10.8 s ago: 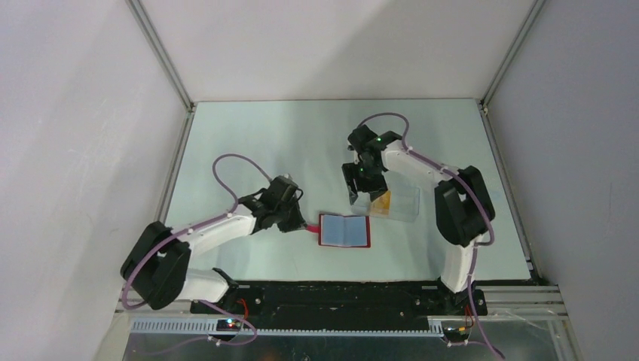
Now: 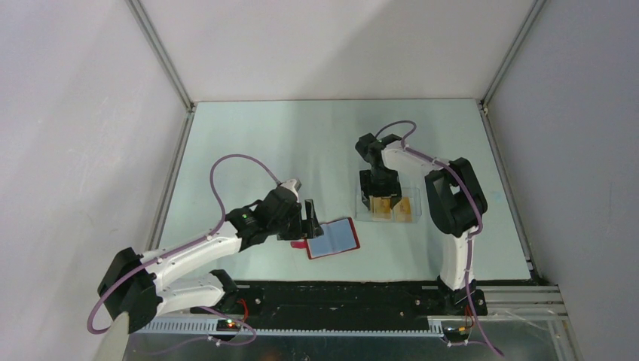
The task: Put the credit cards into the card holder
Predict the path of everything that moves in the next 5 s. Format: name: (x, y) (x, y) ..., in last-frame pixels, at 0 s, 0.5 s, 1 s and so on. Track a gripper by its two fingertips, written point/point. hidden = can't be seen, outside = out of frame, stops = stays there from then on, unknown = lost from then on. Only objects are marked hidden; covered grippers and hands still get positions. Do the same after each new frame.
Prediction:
robot's left gripper: (301, 233)/(322, 231) (301, 233)/(322, 232) (301, 234)/(322, 233) (336, 198)/(355, 196) (369, 200)/(379, 199) (374, 201)/(383, 201) (373, 205)/(382, 205) (375, 206)/(383, 206) (379, 207)/(385, 206) stops
robot's right gripper: (371, 208)/(391, 207) (372, 208)/(392, 207) (374, 201)/(395, 202) (382, 202)/(399, 206) (389, 200)/(402, 205) stops

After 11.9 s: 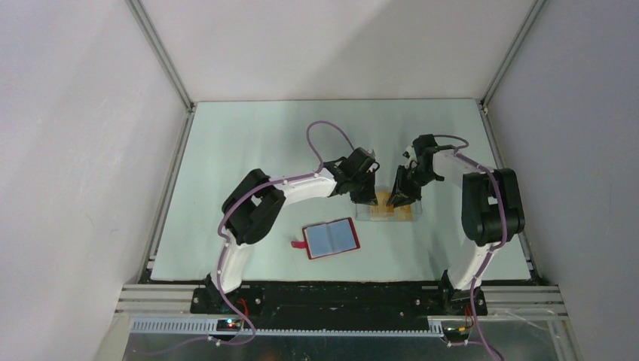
robot's left gripper: (377, 204)/(377, 204) (377, 203)/(377, 203) (376, 203)/(382, 202) (377, 204)/(379, 204) (377, 204)/(378, 204) (375, 204)/(379, 204) (371, 204)/(381, 203) (367, 196)/(374, 196) (358, 202)/(367, 201) (338, 191)/(347, 190) (333, 191)/(343, 190)
robot's right gripper: (388, 205)/(391, 206) (388, 201)/(388, 201) (390, 201)/(390, 201) (389, 203)/(394, 205) (388, 206)/(394, 208) (390, 208)/(390, 208) (387, 205)/(387, 205) (381, 204)/(389, 206) (375, 204)/(394, 206) stops

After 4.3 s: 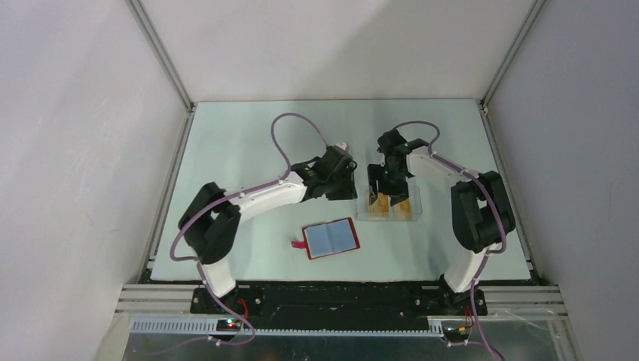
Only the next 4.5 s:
robot's left gripper: (346, 195)/(355, 195) (333, 190)/(343, 190) (333, 191)/(343, 191) (332, 195)/(342, 195) (333, 196)/(343, 196) (333, 197)/(343, 196) (333, 197)/(343, 197) (334, 199)/(344, 198) (342, 200)/(353, 200) (343, 203)/(354, 202)
robot's right gripper: (371, 203)/(391, 204) (372, 207)/(391, 207) (375, 205)/(388, 205) (372, 205)/(390, 205) (371, 205)/(389, 205) (371, 206)/(386, 206) (373, 202)/(387, 201) (372, 199)/(386, 199) (371, 198)/(377, 199) (370, 202)/(370, 202)

